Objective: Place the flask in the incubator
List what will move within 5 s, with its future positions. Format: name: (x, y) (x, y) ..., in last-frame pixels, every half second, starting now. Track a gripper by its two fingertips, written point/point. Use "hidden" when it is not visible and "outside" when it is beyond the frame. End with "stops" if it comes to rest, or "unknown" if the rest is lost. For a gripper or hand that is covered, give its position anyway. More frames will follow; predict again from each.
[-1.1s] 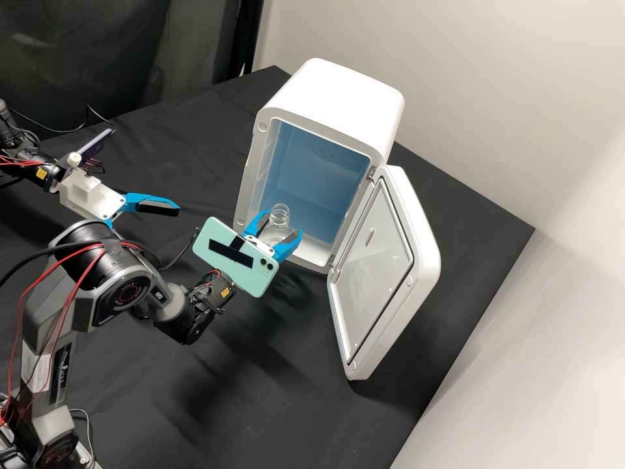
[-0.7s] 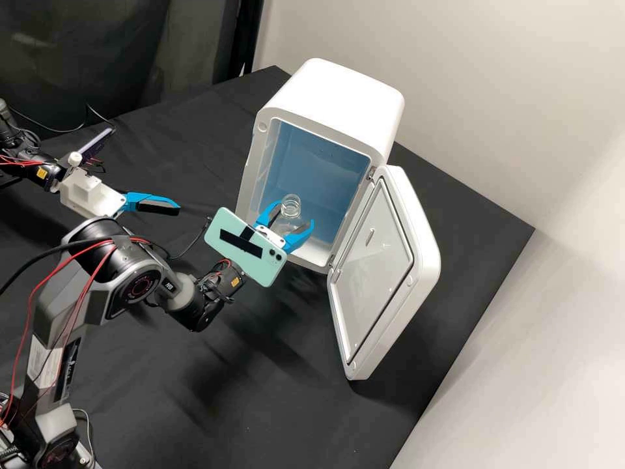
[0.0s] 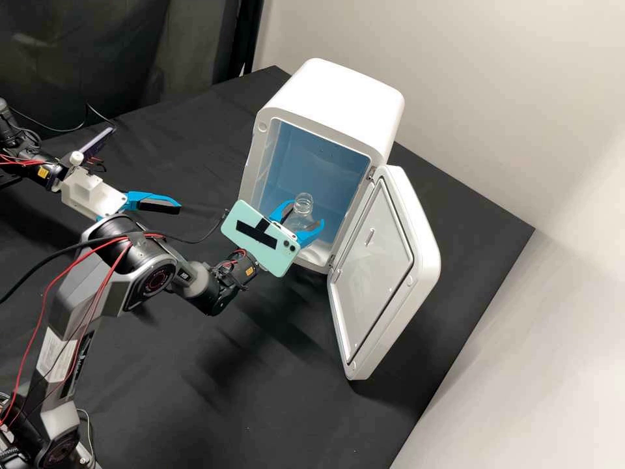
clear glass flask: (300, 218) (308, 212) (316, 208) (319, 202) (324, 194) (319, 192) (315, 195) (312, 206) (307, 215) (310, 212) (311, 208)
right gripper: (293, 200)/(323, 220) (300, 194)/(330, 215) (310, 193)/(338, 214) (312, 187)/(342, 207) (317, 181)/(345, 200) (310, 180)/(338, 198) (304, 183)/(330, 202) (302, 195)/(327, 213) (297, 204)/(322, 222) (299, 201)/(324, 219) (300, 196)/(326, 214)

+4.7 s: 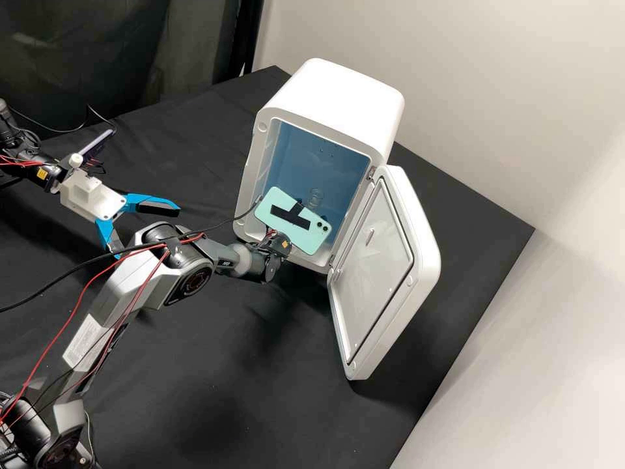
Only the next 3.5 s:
right gripper: (300, 199)/(325, 217) (301, 194)/(326, 211) (301, 190)/(327, 206) (300, 190)/(327, 206) (292, 190)/(332, 213) (286, 197)/(333, 226) stops

